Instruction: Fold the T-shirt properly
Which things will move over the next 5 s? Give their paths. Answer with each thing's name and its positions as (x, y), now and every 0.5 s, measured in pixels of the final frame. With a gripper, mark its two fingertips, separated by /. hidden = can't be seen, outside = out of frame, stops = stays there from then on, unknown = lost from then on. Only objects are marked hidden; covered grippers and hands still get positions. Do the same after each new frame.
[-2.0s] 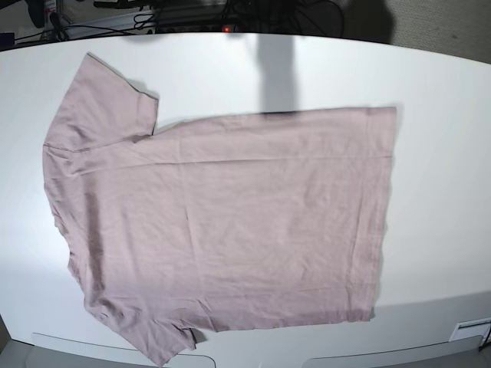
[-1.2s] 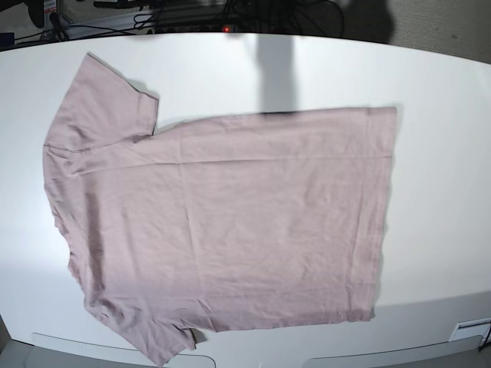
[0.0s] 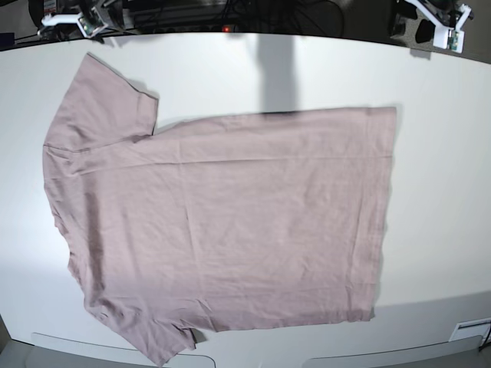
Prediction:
pink T-shirt: (215, 215) (215, 215) (215, 215) (215, 215) (215, 215) (215, 215) (215, 215) (214, 215) (214, 215) (214, 225) (214, 236)
left gripper: (63, 41)/(123, 31) (90, 124)/(107, 110) (87, 126)/(114, 102) (88, 132)/(115, 108) (90, 119)/(114, 97) (86, 84)/(102, 68) (76, 90)/(98, 69) (79, 86)/(94, 74) (83, 83)/(91, 78) (84, 138)/(91, 134) (73, 170)/(79, 167)
right gripper: (391, 35)/(418, 42) (397, 113)/(415, 127) (371, 103)/(381, 124) (374, 114)/(382, 134) (381, 120)/(384, 126) (380, 120)/(383, 126) (374, 120)/(377, 125) (374, 120)/(378, 125) (375, 120)/(378, 126) (382, 148)/(386, 154) (386, 183)/(391, 189)

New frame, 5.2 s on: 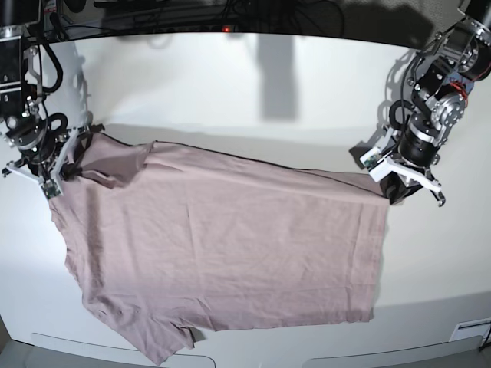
pink T-shirt: (215, 241) (216, 245) (216, 248) (218, 253) stops
left gripper: (65, 177)/(71, 173) (74, 214)/(80, 210) (83, 250)/(89, 247) (85, 261)/(91, 258) (82, 264)/(88, 261) (80, 264)/(86, 261) (79, 258)/(85, 255) (78, 252)/(84, 249) stops
right gripper: (387, 199)/(391, 204) (381, 201)/(385, 206) (374, 203)/(379, 208) (379, 218)/(383, 222) (379, 223)/(384, 227) (379, 222)/(383, 226) (377, 223)/(382, 226) (379, 219)/(387, 227) (377, 216)/(391, 230) (365, 220)/(381, 236) (363, 217)/(378, 229)

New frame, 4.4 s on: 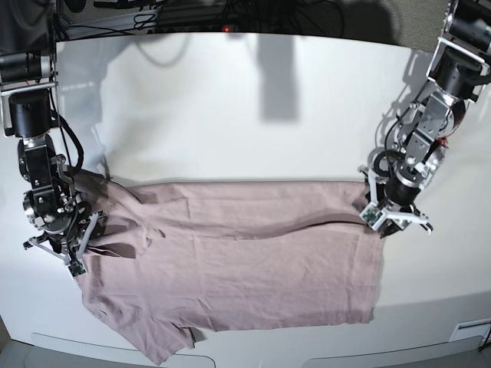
left gripper: (78, 252)/(84, 249) (77, 251)/(83, 248) (76, 251)/(82, 248) (76, 251)/(82, 248) (77, 251)/(83, 248) (70, 271)/(87, 264) (63, 291)/(91, 280) (70, 273)/(102, 258) (73, 265)/(100, 254) (71, 254)/(99, 244) (67, 224)/(95, 217)
right gripper: (366, 221)/(381, 237) (363, 217)/(379, 230) (361, 214)/(376, 223) (353, 225)/(371, 236) (345, 239)/(366, 253) (347, 238)/(368, 251) (348, 238)/(369, 249) (349, 236)/(369, 245) (347, 236)/(369, 244) (341, 234)/(365, 238) (339, 215)/(360, 218)

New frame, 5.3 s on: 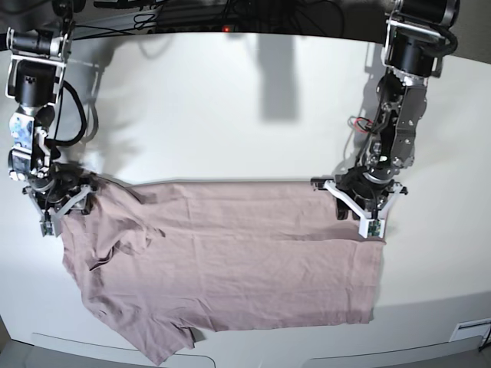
pink T-shirt: (218, 255) (218, 255) (219, 247) (228, 228) (236, 207) (246, 181) (251, 164) (251, 151) (247, 146) (245, 142) (245, 142)
left gripper: (58, 216)/(87, 212) (63, 213)/(92, 209) (69, 192)/(97, 189) (81, 167)/(108, 163) (86, 141)/(112, 137) (90, 116)/(115, 112) (101, 86)/(127, 82) (96, 75)/(121, 70) (84, 71)/(109, 66) (82, 73)/(109, 66) (68, 112)/(107, 111)
right gripper: (341, 219)/(359, 219) (343, 215)/(357, 216) (357, 205)/(370, 206) (370, 180)/(384, 182) (385, 152)/(398, 153) (404, 115)/(418, 117) (407, 101)/(422, 103) (409, 86)/(424, 87) (408, 86)/(424, 87) (404, 82)/(419, 84) (404, 81)/(418, 84)

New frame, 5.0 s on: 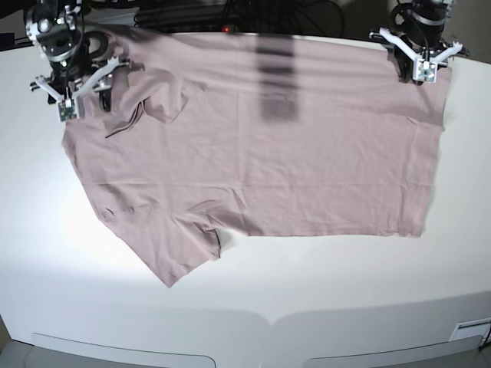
left gripper: (68, 112)/(107, 111) (58, 133)/(104, 135) (52, 144)/(101, 148) (53, 142)/(102, 146) (55, 138)/(103, 141) (55, 138)/(103, 141) (55, 138)/(103, 141) (55, 137)/(103, 140) (55, 137)/(103, 139) (55, 133)/(102, 134) (59, 134)/(106, 134)
right gripper: (404, 81)/(418, 84) (397, 100)/(414, 103) (414, 142)/(436, 145) (420, 140)/(464, 142) (435, 136)/(478, 133) (445, 144)/(487, 139) (440, 157)/(481, 155) (424, 173)/(467, 177) (413, 196)/(454, 204) (416, 243)/(449, 251) (411, 226)/(426, 229)

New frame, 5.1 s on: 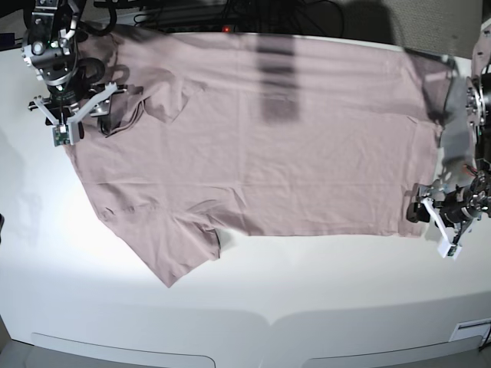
left gripper: (60, 134)/(107, 135) (60, 134)/(107, 135) (60, 134)/(107, 136) (60, 135)/(107, 136) (60, 135)/(107, 136) (59, 136)/(106, 138) (58, 164)/(105, 163) (67, 209)/(103, 200) (84, 220)/(100, 207) (104, 222)/(115, 210) (126, 212)/(136, 202)
right gripper: (410, 219)/(420, 221) (371, 235)/(381, 239) (370, 232)/(378, 237) (381, 229)/(389, 234) (381, 227)/(387, 233) (383, 222)/(389, 228) (385, 214)/(389, 220) (381, 213)/(385, 219) stops

